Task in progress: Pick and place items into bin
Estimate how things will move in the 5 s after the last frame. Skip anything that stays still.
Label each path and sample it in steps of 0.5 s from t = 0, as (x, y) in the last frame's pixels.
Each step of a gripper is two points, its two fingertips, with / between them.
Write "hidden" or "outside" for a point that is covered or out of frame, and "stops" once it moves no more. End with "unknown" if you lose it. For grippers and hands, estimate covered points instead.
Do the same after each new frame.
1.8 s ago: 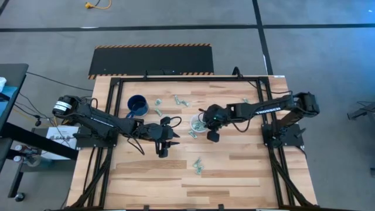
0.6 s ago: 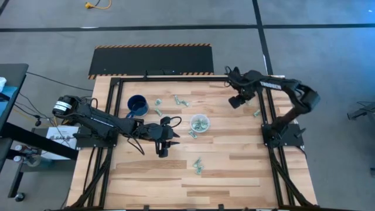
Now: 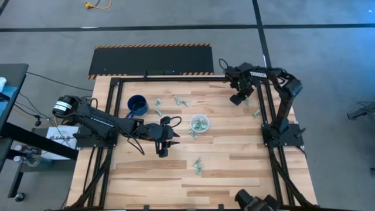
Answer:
green wrapped candy: (246, 101) (246, 101) (246, 101) (246, 101) (246, 101) (246, 101) hidden hidden hidden hidden (200, 123)
robot's right gripper: (245, 100)/(247, 98) (245, 100)/(247, 98) (243, 100)/(246, 97) (243, 102)/(246, 98) (244, 104)/(247, 101) (245, 102)/(245, 102) (243, 104)/(243, 104) (207, 110)/(207, 110) (199, 123)/(199, 123) (199, 122)/(200, 118) (232, 109)/(235, 105)

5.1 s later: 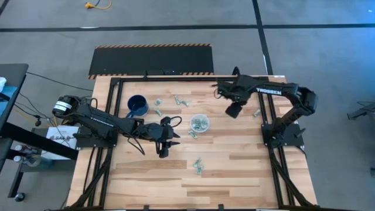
green wrapped candy: (257, 113) (257, 113) (257, 113) (257, 113) (256, 113) (256, 112) hidden hidden (199, 125) stops
robot's left gripper: (181, 138)/(180, 143) (180, 138)/(180, 143) (181, 138)/(181, 143) (181, 138)/(181, 143) (181, 137)/(181, 143) (181, 137)/(181, 143) (181, 137)/(181, 143) (181, 137)/(181, 143) (181, 137)/(181, 143) (168, 119)/(170, 123) (168, 115)/(168, 119)
robot's right gripper: (238, 108)/(241, 104) (255, 113)/(258, 109) (254, 116)/(258, 109) (255, 117)/(258, 111) (255, 114)/(256, 113) (252, 114)/(252, 114) (209, 118)/(209, 118) (199, 126)/(200, 125) (199, 128)/(200, 124) (207, 129)/(208, 125) (212, 126)/(213, 122)

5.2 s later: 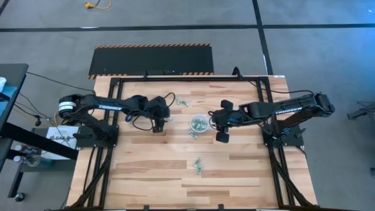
green wrapped candy: (169, 119) (169, 119) (169, 119) hidden (195, 120) (197, 122) stops
robot's left gripper: (168, 115)/(168, 121) (170, 115)/(169, 122) (169, 116)/(169, 121) (171, 118)/(171, 118) (195, 121)/(195, 121) (201, 120)/(201, 120) (201, 120)/(201, 122) (187, 117)/(187, 122) (161, 111)/(162, 115) (156, 107)/(156, 112) (159, 109)/(156, 113)

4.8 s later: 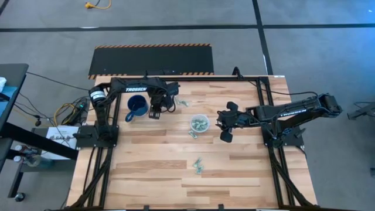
robot's left gripper: (157, 108)/(156, 112) (162, 111)/(159, 115) (159, 112)/(157, 115) (160, 112)/(158, 115) (161, 114)/(161, 115) (182, 119)/(182, 119) (204, 121)/(204, 121) (203, 117)/(203, 117) (203, 116)/(202, 118) (191, 118)/(191, 121) (181, 109)/(181, 112)
robot's right gripper: (216, 125)/(217, 120) (216, 124)/(217, 120) (216, 124)/(217, 120) (215, 124)/(216, 120) (215, 124)/(216, 120) (215, 124)/(216, 120) (215, 124)/(216, 120) (215, 124)/(216, 120) (215, 124)/(216, 120) (215, 124)/(216, 120) (213, 149)/(212, 144)

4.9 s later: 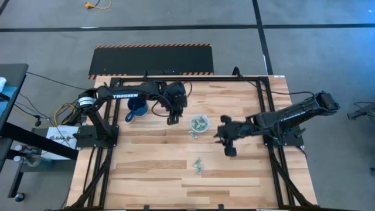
green wrapped candy: (197, 163) (197, 163) (197, 163) hidden hidden hidden hidden hidden hidden (199, 123) (199, 123)
robot's left gripper: (182, 113)/(182, 116) (178, 104)/(179, 107) stops
robot's right gripper: (215, 142)/(214, 137) (205, 168)/(203, 163) (202, 173)/(197, 163) (202, 169)/(197, 160) (201, 167)/(198, 159) (200, 163)/(199, 162) (199, 161)/(199, 161) (202, 130)/(202, 130) (203, 120)/(203, 119) (202, 136)/(202, 131) (202, 163)/(199, 159)

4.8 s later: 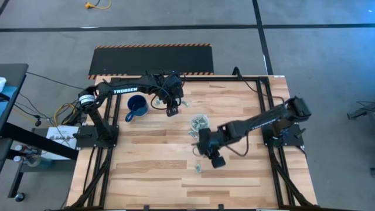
green wrapped candy: (199, 169) hidden hidden hidden hidden hidden hidden (199, 121) stops
robot's left gripper: (177, 104)/(178, 107) (177, 104)/(177, 106) (177, 103)/(177, 106) (177, 103)/(177, 106) (177, 103)/(177, 106) (177, 103)/(177, 106) (174, 105)/(175, 108) (168, 106)/(169, 109) (168, 99)/(169, 102) (161, 94)/(163, 97) (160, 98)/(161, 101)
robot's right gripper: (204, 156)/(201, 151) (201, 162)/(197, 157) (203, 166)/(198, 161) (200, 168)/(196, 164) (199, 168)/(198, 166) (199, 160)/(199, 160) (203, 132)/(203, 132) (202, 120)/(202, 119) (206, 118)/(206, 115) (219, 123)/(219, 121) (219, 126)/(219, 123)

